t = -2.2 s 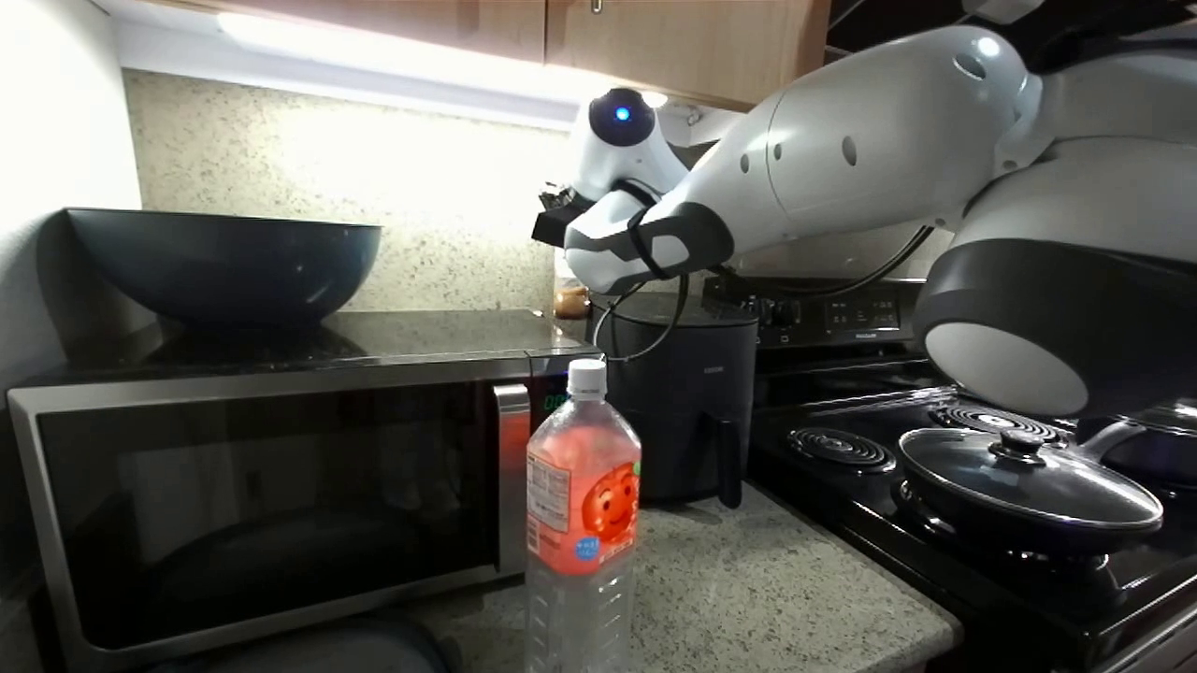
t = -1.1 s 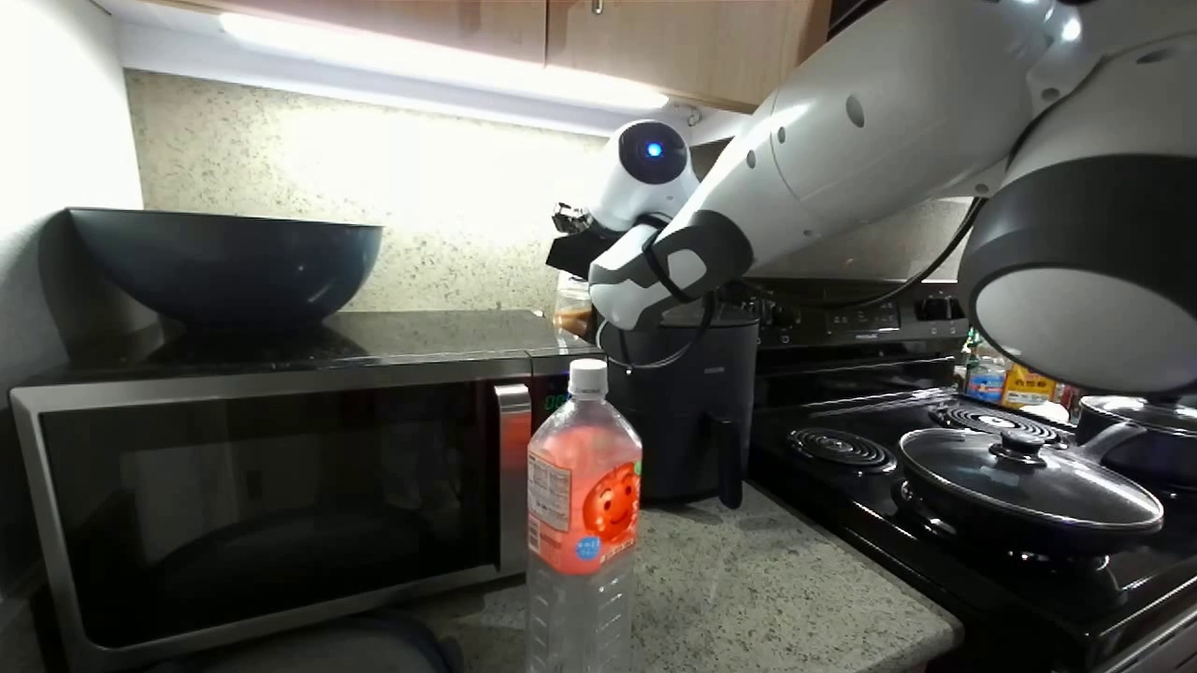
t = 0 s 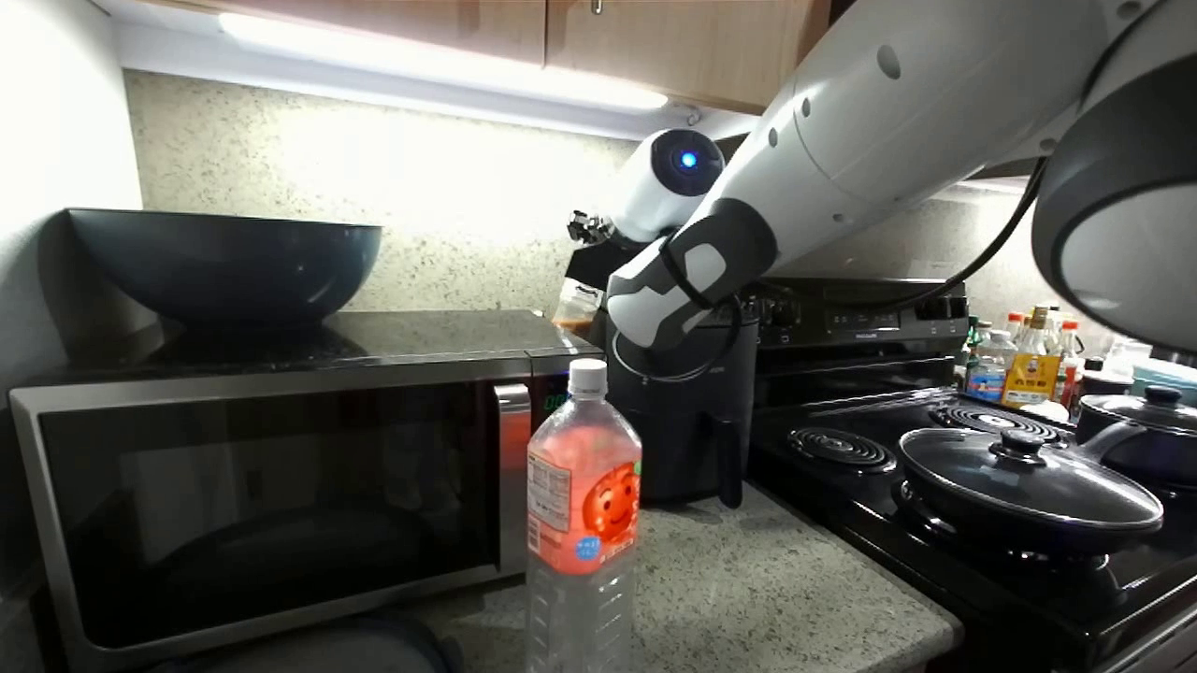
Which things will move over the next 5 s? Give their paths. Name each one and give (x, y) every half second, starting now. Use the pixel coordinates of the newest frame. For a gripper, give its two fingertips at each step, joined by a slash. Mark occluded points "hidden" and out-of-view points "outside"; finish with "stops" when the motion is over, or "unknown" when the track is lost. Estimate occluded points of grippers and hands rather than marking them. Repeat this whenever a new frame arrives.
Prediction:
gripper: (614, 256)/(589, 246) (669, 252)/(642, 243) (726, 272)/(698, 264) (737, 280)/(694, 268) (703, 275)/(651, 254) (702, 274)/(650, 253) (677, 260)/(626, 234) (654, 239)/(603, 213) (649, 246)/(598, 220) (621, 237)/(571, 210) (635, 252)/(584, 233)

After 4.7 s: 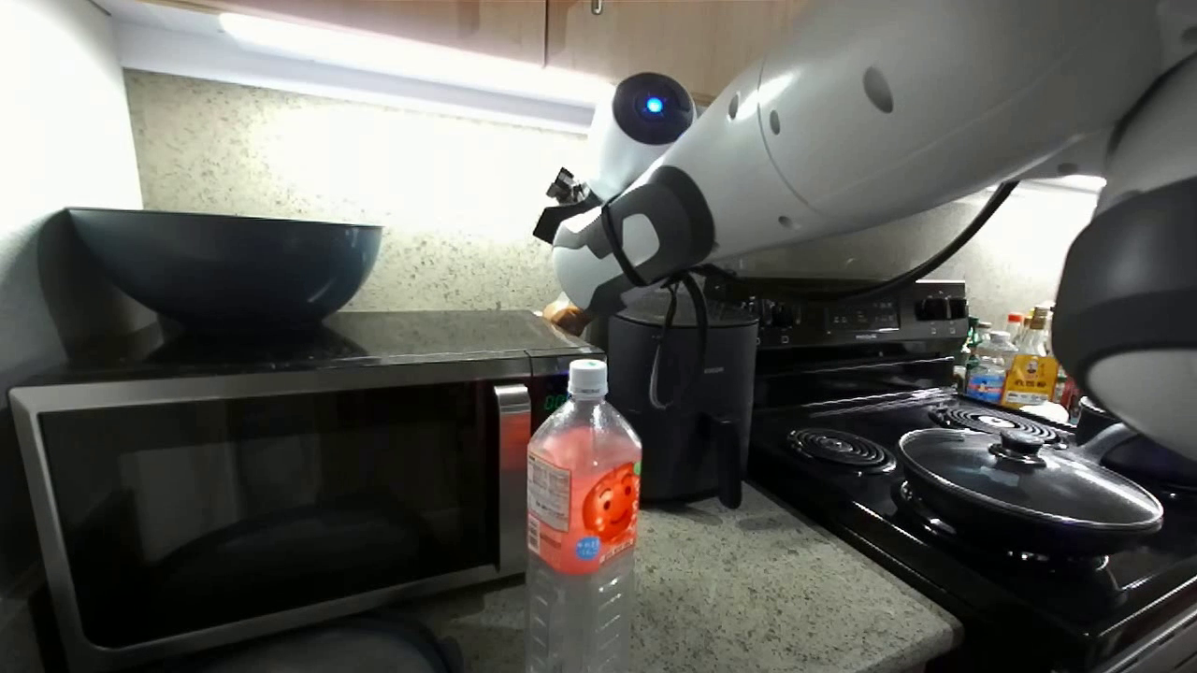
small clear bottle with brown liquid: (598, 279) (598, 279) (599, 278) (614, 265) (669, 230) (692, 240) (715, 251) (743, 261) (793, 265) (843, 268) (843, 305)
gripper: (619, 234)/(569, 208) (643, 265)/(592, 249) (640, 271)/(597, 260) (650, 257)/(612, 247) (717, 211)/(675, 202) (724, 215)/(681, 207) (747, 236)/(700, 233) (776, 239)/(727, 238) (824, 244)/(774, 240) (919, 252)/(869, 244) (890, 287)/(840, 281)

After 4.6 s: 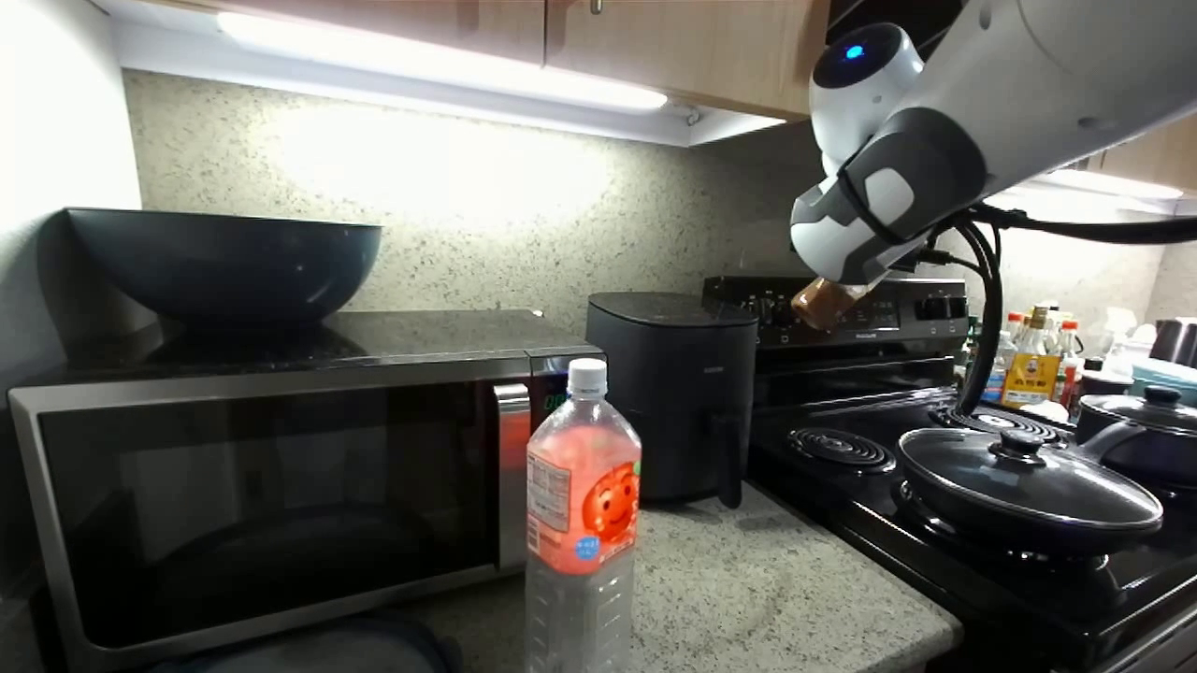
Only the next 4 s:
small clear bottle with brown liquid: (853, 269) (841, 314) (828, 359) (818, 374) (800, 415) (791, 437) (797, 456) (793, 459) (781, 457)
gripper: (914, 253)/(863, 245) (885, 298)/(836, 292) (875, 341)/(827, 337) (869, 351)/(822, 348) (839, 391)/(793, 393) (828, 411)/(785, 416) (833, 411)/(779, 420) (841, 401)/(786, 411) (864, 344)/(804, 354)

